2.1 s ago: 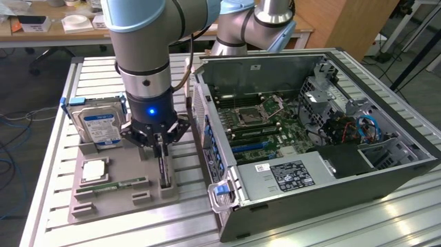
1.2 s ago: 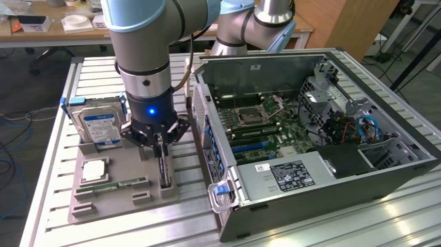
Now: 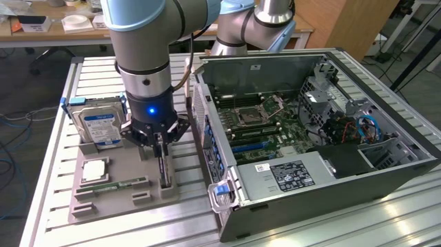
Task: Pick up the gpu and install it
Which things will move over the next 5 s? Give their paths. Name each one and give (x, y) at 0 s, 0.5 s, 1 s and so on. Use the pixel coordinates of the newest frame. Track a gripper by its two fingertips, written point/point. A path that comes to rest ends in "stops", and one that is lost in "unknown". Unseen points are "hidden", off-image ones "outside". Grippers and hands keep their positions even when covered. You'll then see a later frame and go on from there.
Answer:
graphics card: (163, 157) (162, 156) (162, 154) (161, 152) (161, 150) (161, 148) (161, 147) stops
gripper: (165, 152)/(157, 154) (165, 151)/(157, 152) (164, 149)/(157, 150) (164, 147)/(157, 149) (164, 145)/(156, 146) (164, 143)/(156, 145) (164, 142)/(156, 143) stops

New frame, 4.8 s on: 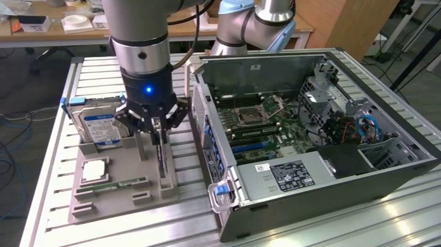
graphics card: (160, 145) (160, 143) (159, 140) (158, 138) (158, 135) (158, 132) (157, 130) (157, 127) (156, 124) (156, 121) (156, 121)
gripper: (163, 140)/(155, 141) (163, 138)/(155, 139) (163, 136)/(155, 137) (163, 133)/(154, 134) (162, 130)/(154, 132) (162, 128)/(153, 129) (162, 125)/(153, 127) (162, 123)/(153, 124) (161, 121)/(152, 122) (161, 118)/(152, 119) (161, 116)/(151, 117)

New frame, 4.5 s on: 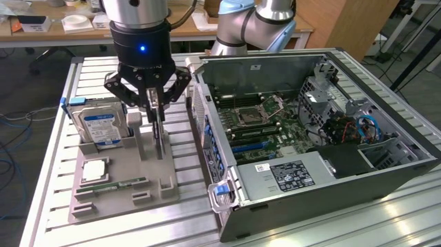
graphics card: (156, 121) (156, 121) (156, 120) (156, 119) (156, 118) (155, 115) (155, 112) (154, 102) (153, 97) (152, 93) (151, 89)
gripper: (161, 118)/(152, 119) (161, 116)/(151, 117) (161, 116)/(151, 117) (161, 116)/(151, 117) (161, 115)/(151, 116) (160, 112)/(151, 113) (160, 109)/(150, 110) (159, 101)/(149, 102) (158, 94)/(148, 95) (158, 90)/(147, 91) (157, 87)/(147, 87)

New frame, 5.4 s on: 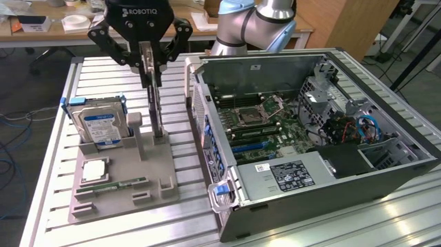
graphics card: (151, 87) (150, 82) (150, 78) (149, 74) (149, 70) (150, 70) (152, 70) (155, 70) (158, 70) (161, 69) (164, 69)
gripper: (157, 83)/(146, 84) (156, 79)/(146, 80) (156, 75)/(145, 76) (155, 71)/(144, 72) (155, 69)/(144, 69) (156, 68)/(145, 69) (158, 68)/(147, 69) (161, 68)/(150, 69) (163, 68)/(152, 69) (167, 68)/(156, 69) (170, 68)/(159, 68)

